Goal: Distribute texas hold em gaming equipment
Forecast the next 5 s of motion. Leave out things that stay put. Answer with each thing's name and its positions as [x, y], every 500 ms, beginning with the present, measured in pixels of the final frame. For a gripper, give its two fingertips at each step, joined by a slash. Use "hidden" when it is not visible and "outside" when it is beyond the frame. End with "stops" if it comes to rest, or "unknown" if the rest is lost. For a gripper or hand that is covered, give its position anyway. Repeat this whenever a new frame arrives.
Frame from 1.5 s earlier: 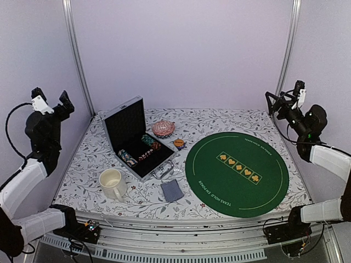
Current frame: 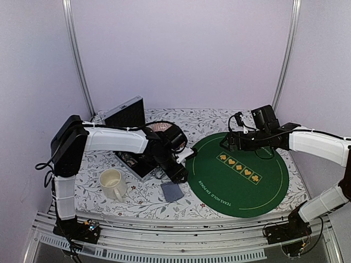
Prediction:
clear round dealer button: hidden hidden hidden hidden hidden hidden hidden [190, 156] [194, 152] [195, 152] [243, 146]
robot's left gripper: [178, 172]/[186, 182] [172, 171]/[181, 181] [174, 172]/[183, 182] [178, 177]/[186, 191] [175, 176]/[185, 191] [177, 180]/[183, 190] [175, 174]/[181, 184] [185, 151]/[191, 162] [187, 147]/[193, 158] [185, 143]/[194, 160] [172, 144]/[185, 161]
robot's right gripper: [220, 144]/[236, 145] [222, 144]/[238, 144] [220, 141]/[237, 141] [220, 141]/[236, 141] [220, 142]/[236, 142] [220, 142]/[236, 142] [221, 139]/[237, 140] [206, 141]/[212, 146] [193, 149]/[196, 153] [195, 151]/[196, 151] [250, 143]/[250, 144]

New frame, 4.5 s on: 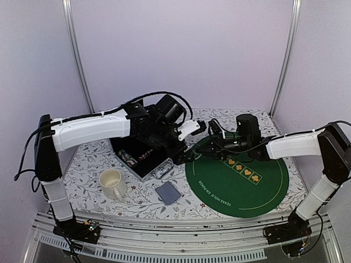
clear round dealer button: [195, 152] [247, 146] [253, 149] [254, 153] stops
robot's left gripper: [184, 142]/[194, 160] [172, 145]/[185, 161] [170, 145]/[184, 160] [169, 143]/[183, 158] [173, 133]/[186, 145] [177, 136]/[188, 148] [175, 141]/[185, 153] [178, 143]/[183, 151] [180, 147]/[183, 152] [181, 149]/[182, 151] [183, 137]/[190, 148]
robot's right gripper: [197, 151]/[197, 152] [251, 144]/[252, 145] [257, 151]/[257, 152] [259, 142]/[270, 154] [257, 131]/[272, 140] [257, 135]/[273, 144] [256, 137]/[272, 145] stops

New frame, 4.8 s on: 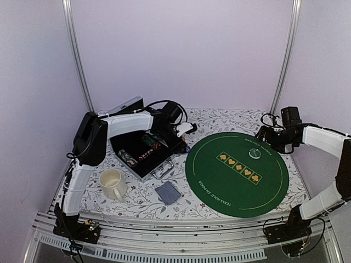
purple small blind button: [185, 148] hidden hidden hidden hidden [186, 143] [190, 131] [193, 127] [193, 127] [197, 127] [207, 135]
robot's left gripper: [180, 143]/[186, 152] [182, 144]/[188, 155] [184, 144]/[188, 154] [186, 146]/[189, 152] [186, 146]/[188, 153] [184, 143]/[187, 150] [189, 128]/[192, 137] [192, 123]/[195, 134] [193, 124]/[195, 135] [190, 121]/[195, 141] [182, 123]/[189, 144]
robot's right gripper: [255, 138]/[270, 146] [255, 138]/[271, 146] [255, 139]/[271, 147] [255, 140]/[271, 148] [255, 139]/[271, 147] [255, 137]/[270, 145] [231, 128]/[238, 135] [202, 126]/[205, 130] [197, 130]/[198, 130] [198, 130]/[198, 130] [212, 130]/[212, 130]

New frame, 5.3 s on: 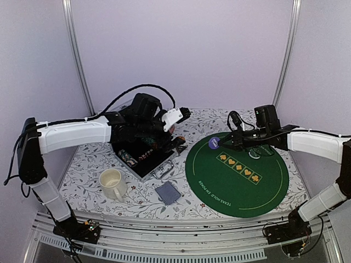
purple small blind button: [214, 143] [215, 150] [215, 156] [213, 158] [210, 159] [210, 156] stops
robot's left gripper: [175, 123]/[185, 142] [174, 131]/[184, 148] [175, 134]/[185, 150] [175, 134]/[185, 151] [174, 137]/[184, 154] [173, 138]/[183, 155] [173, 138]/[183, 155] [172, 139]/[182, 156] [184, 133]/[195, 145] [179, 136]/[190, 145] [176, 135]/[187, 142]
robot's right gripper: [219, 144]/[219, 144] [218, 157]/[218, 157] [219, 157]/[219, 157] [215, 160]/[215, 160] [214, 160]/[214, 160] [208, 152]/[208, 152] [211, 154]/[211, 154] [211, 154]/[213, 155] [214, 146]/[221, 150] [216, 146]/[225, 149] [217, 145]/[225, 148]

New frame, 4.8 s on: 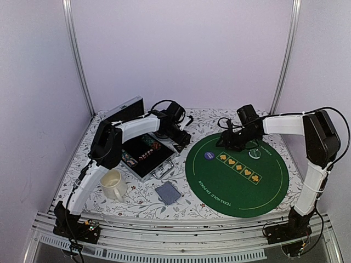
robot's left gripper: [178, 135]/[189, 143] [173, 133]/[187, 141] [171, 132]/[184, 139] [168, 131]/[181, 137] [170, 133]/[180, 138] [175, 138]/[182, 143] [175, 138]/[183, 145] [177, 139]/[182, 143] [176, 136]/[184, 143] [178, 137]/[186, 143] [179, 137]/[186, 143]

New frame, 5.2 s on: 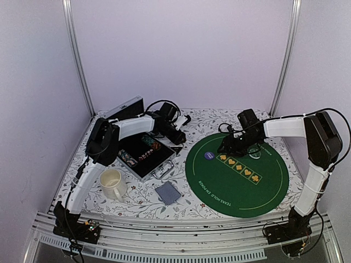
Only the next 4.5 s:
orange big blind button: hidden hidden hidden [196, 133] [204, 128] [204, 128] [200, 129] [193, 129] stops
robot's left gripper: [179, 138]/[185, 143] [178, 138]/[184, 142] [176, 140]/[181, 144] [177, 138]/[182, 143] [178, 139]/[183, 144] [174, 140]/[181, 147] [174, 139]/[181, 146] [175, 133]/[184, 141] [177, 127]/[187, 134] [175, 125]/[186, 130]
robot's right gripper: [218, 152]/[227, 155] [218, 152]/[227, 155] [218, 152]/[227, 155] [218, 152]/[227, 155] [216, 129]/[225, 132] [204, 122]/[213, 125] [200, 125]/[204, 128] [186, 133]/[189, 135] [197, 122]/[200, 124] [193, 120]/[194, 122]

